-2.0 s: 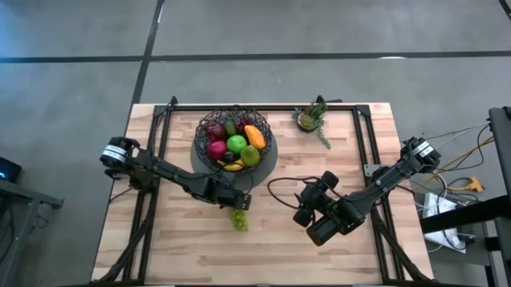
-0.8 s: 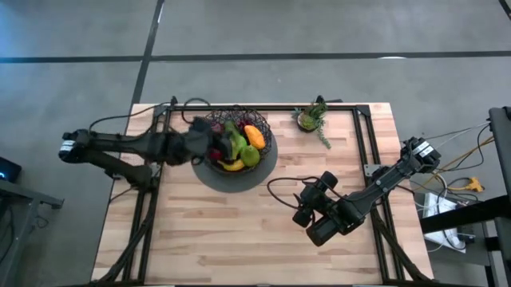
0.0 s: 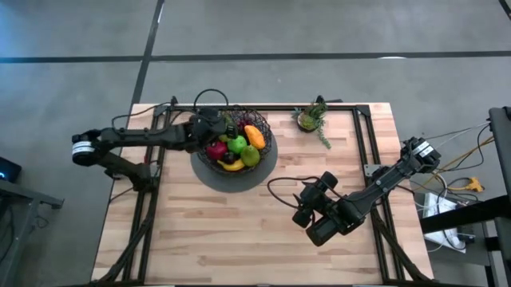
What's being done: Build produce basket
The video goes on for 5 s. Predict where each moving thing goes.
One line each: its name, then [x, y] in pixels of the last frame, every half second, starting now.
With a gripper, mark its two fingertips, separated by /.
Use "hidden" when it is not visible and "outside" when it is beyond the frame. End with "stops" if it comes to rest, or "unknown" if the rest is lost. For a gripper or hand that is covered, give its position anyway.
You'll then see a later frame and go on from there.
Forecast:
robot's left gripper: [223, 117]/[223, 117] [223, 122]/[223, 122] [205, 119]/[213, 121] [196, 119]/[204, 121] [212, 141]/[218, 146] [229, 163]/[236, 169] [233, 164]/[239, 169] stops
robot's right gripper: [294, 195]/[302, 184] [294, 195]/[301, 184] [294, 196]/[301, 186] [300, 210]/[302, 198] [324, 189]/[325, 188] [328, 178]/[328, 178] [334, 173]/[334, 173] [326, 173]/[326, 173] [324, 174]/[324, 174] [321, 175]/[321, 175] [319, 158]/[319, 158]

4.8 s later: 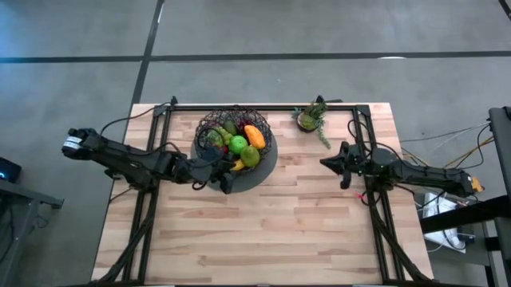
robot's left gripper: [235, 164]/[241, 170] [231, 156]/[236, 163] [207, 139]/[211, 146] [206, 147]/[209, 155] [201, 157]/[201, 157] [202, 162]/[202, 162] [204, 168]/[204, 168] [206, 170]/[206, 170] stops

